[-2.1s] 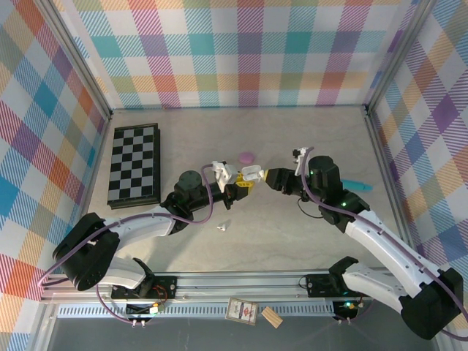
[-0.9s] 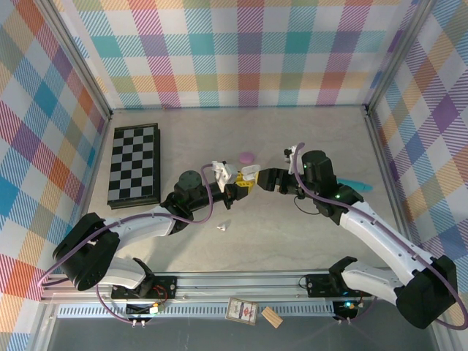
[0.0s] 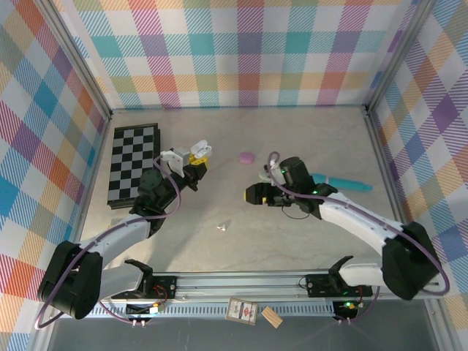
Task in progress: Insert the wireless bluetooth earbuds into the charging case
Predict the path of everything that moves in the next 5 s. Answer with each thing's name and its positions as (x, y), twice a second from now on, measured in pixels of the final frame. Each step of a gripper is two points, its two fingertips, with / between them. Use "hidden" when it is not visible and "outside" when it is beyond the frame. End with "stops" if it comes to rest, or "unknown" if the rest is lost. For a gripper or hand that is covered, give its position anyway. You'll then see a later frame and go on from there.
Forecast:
white earbud charging case: (201, 149) (185, 146) (184, 146) (184, 146) (184, 147) (183, 147) (182, 147) (181, 146) (178, 147) (173, 148) (169, 148)
white wireless earbud: (222, 227) (222, 227) (224, 227) (232, 228) (246, 226) stops
white wireless earbud: (208, 149) (192, 144) (190, 145) (190, 145) (190, 146) (189, 146) (188, 146) (188, 146) (184, 147) (179, 147) (175, 147)
robot's left gripper: (202, 155)/(205, 157) (186, 152)/(190, 153) (185, 153)/(189, 154) (185, 153)/(189, 154) (185, 153)/(189, 154) (185, 154)/(189, 155) (183, 154)/(187, 155) (183, 153)/(186, 154) (180, 154)/(183, 155) (170, 155)/(174, 155) (170, 155)/(174, 156)
robot's right gripper: (245, 197)/(257, 197) (226, 215)/(234, 216) (221, 226)/(228, 227) (225, 228)/(229, 228) (248, 225)/(255, 224) (234, 228)/(246, 228) (232, 217)/(246, 216) (235, 227)/(248, 224) (234, 223)/(246, 220) (237, 228)/(246, 223) (240, 230)/(247, 226)

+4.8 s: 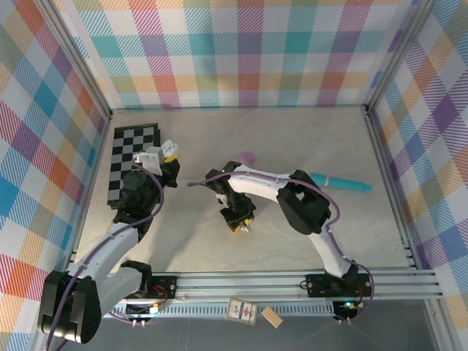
white earbud charging case: (169, 148) (170, 148) (171, 148) (198, 161) (222, 172) (233, 177) (234, 176) (235, 174) stops
white wireless earbud: (244, 228) (246, 229) (247, 227) hidden hidden hidden hidden hidden hidden hidden (234, 176)
white wireless earbud: (175, 147) (175, 147) (177, 148) (204, 162) (225, 173) hidden hidden hidden hidden hidden hidden
robot's left gripper: (170, 155)/(174, 156) (171, 155)/(175, 156) (173, 156)/(176, 156) (191, 162)/(194, 164) (224, 178)/(226, 181) (235, 184)/(237, 188) (237, 183)/(238, 187) (237, 182)/(239, 186) stops
robot's right gripper: (238, 229)/(246, 225) (242, 230)/(247, 226) (243, 227)/(248, 224) (245, 198)/(250, 196) (241, 173)/(246, 171) (232, 175)/(237, 172) (229, 177)/(233, 174) (228, 178)/(235, 173) (232, 177)/(249, 166) (238, 174)/(258, 165) (239, 172)/(260, 163)

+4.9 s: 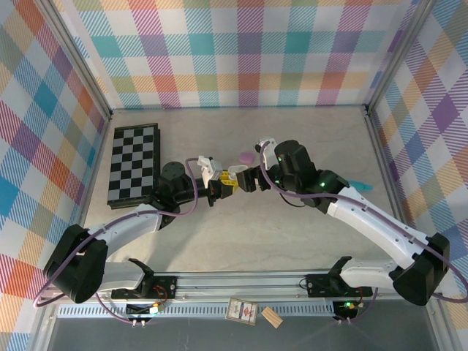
white earbud charging case: (238, 173) (238, 175) (239, 178) (240, 184) (242, 190) (244, 190) (250, 185) (255, 186) (256, 194) stops
robot's left gripper: (238, 179)/(239, 183) (235, 181)/(236, 185) (233, 183)/(235, 187) (238, 185)/(239, 189) (240, 191)/(240, 196) (240, 190)/(241, 198) (228, 172)/(238, 197) (225, 183)/(236, 207) (222, 183)/(234, 206) (167, 168)/(192, 175) (154, 175)/(179, 176)
robot's right gripper: (239, 174)/(259, 165) (241, 157)/(262, 155) (240, 175)/(259, 172) (256, 204)/(263, 184) (250, 201)/(251, 187) (246, 195)/(246, 190) (260, 180)/(263, 178) (257, 194)/(260, 195) (252, 190)/(268, 194) (292, 168)/(318, 166) (312, 172)/(337, 173)

